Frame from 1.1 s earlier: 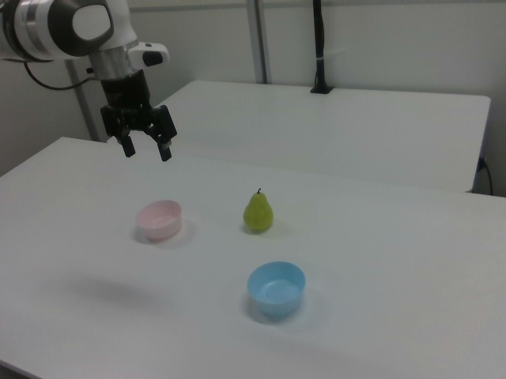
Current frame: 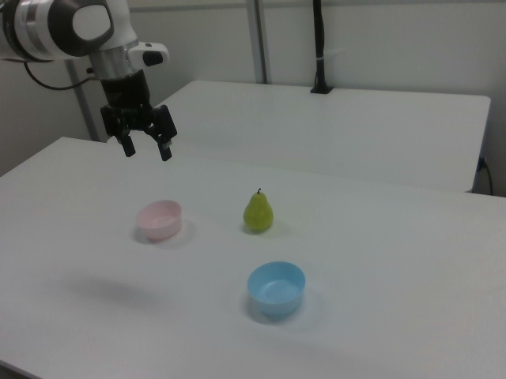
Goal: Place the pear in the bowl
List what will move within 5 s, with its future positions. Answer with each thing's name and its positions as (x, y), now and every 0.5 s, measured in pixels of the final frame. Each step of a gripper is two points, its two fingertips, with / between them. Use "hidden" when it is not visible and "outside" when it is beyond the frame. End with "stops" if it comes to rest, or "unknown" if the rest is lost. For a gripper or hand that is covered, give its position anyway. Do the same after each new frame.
green pear: (258, 213) (258, 213) (258, 213) (258, 213) (258, 213) (257, 211) (248, 197) (236, 185) (196, 190) (157, 195) (158, 202)
gripper: (167, 159)/(134, 156) (193, 160)/(158, 157) (237, 175)/(204, 172) (257, 191)/(226, 188) (269, 210)/(238, 207) (271, 220)/(246, 217) (271, 216)/(248, 213) (250, 192)/(227, 190) (197, 190)/(175, 188) (171, 203)/(150, 201) (172, 216)/(151, 214)

